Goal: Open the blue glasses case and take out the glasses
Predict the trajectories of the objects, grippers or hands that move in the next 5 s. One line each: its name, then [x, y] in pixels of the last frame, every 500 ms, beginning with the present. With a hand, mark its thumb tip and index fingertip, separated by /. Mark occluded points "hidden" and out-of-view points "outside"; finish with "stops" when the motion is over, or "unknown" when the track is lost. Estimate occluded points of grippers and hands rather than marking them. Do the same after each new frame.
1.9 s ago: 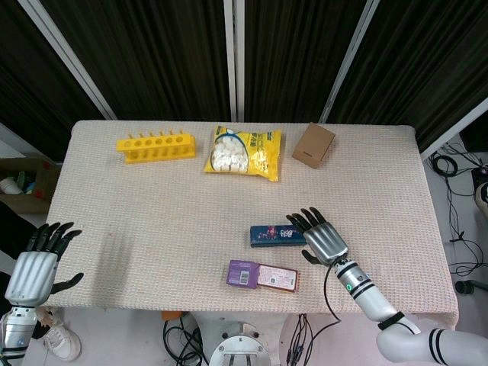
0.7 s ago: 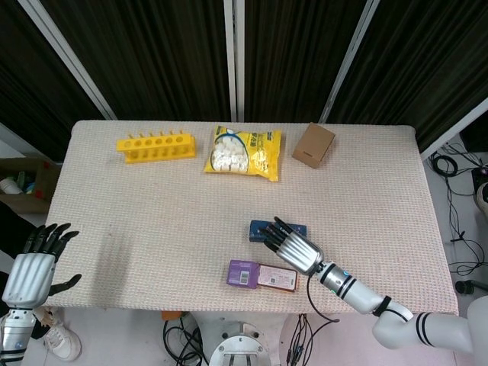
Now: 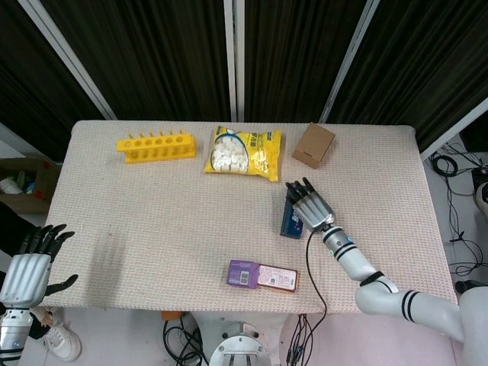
blue glasses case: [294, 213] [299, 210] [299, 210] [291, 206] [291, 206] [292, 206] [289, 207] [288, 206] [286, 210] [297, 221] [309, 229]
thin-framed glasses: hidden hidden hidden hidden hidden hidden [290, 216] [290, 216] [292, 221] [305, 223] [318, 223]
right robot hand: [294, 212]/[287, 195] [326, 223]/[316, 200] [304, 224]/[285, 190] [285, 217]/[269, 184] [299, 217]/[288, 194] [297, 212]/[286, 193] [286, 203]/[274, 185] [292, 217]/[280, 201] [294, 235]/[282, 221] [315, 235]/[304, 220] [333, 224]/[323, 205]

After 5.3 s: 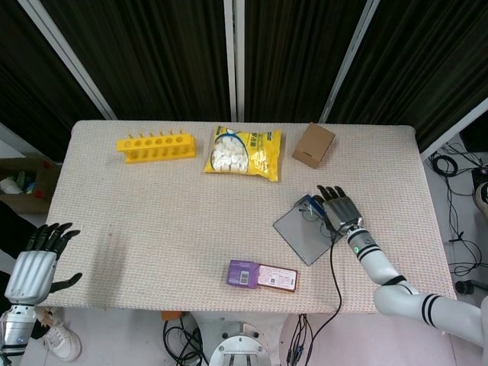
blue glasses case: [309, 229] [305, 238] [306, 239] [306, 239] [302, 231] [293, 215] [289, 205] stops
thin-framed glasses: [318, 223] [305, 226] [302, 228] [302, 228] [298, 221] [292, 209] [291, 212] [292, 215] [292, 215] [291, 215] [278, 221]
left robot hand: [82, 274]/[79, 231] [80, 275]/[77, 233] [79, 276]/[76, 233] [77, 276]/[74, 234] [77, 276]/[74, 234] [77, 277]/[74, 234] [77, 278]/[74, 235] [79, 277]/[75, 234] [77, 278]/[74, 235] [75, 278]/[71, 236] [74, 279]/[70, 236]
right robot hand: [324, 218]/[313, 197] [304, 224]/[292, 206] [303, 225]/[294, 207] [303, 222]/[297, 206] [299, 213]/[294, 198] [294, 199]/[289, 183] [291, 192]/[285, 172] [297, 206]/[290, 185] [296, 214]/[289, 197] [291, 213]/[286, 198] [276, 219]/[271, 208]

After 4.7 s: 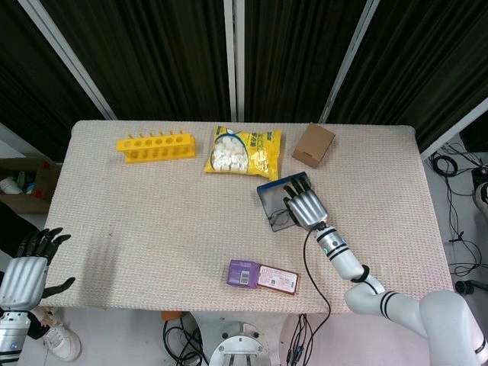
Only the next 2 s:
thin-framed glasses: [291, 214] [270, 225] [241, 228] stops
right robot hand: [290, 212]/[285, 199] [268, 224]/[262, 213] [242, 230]/[230, 214] [304, 217]/[290, 184] [400, 239]/[400, 200]

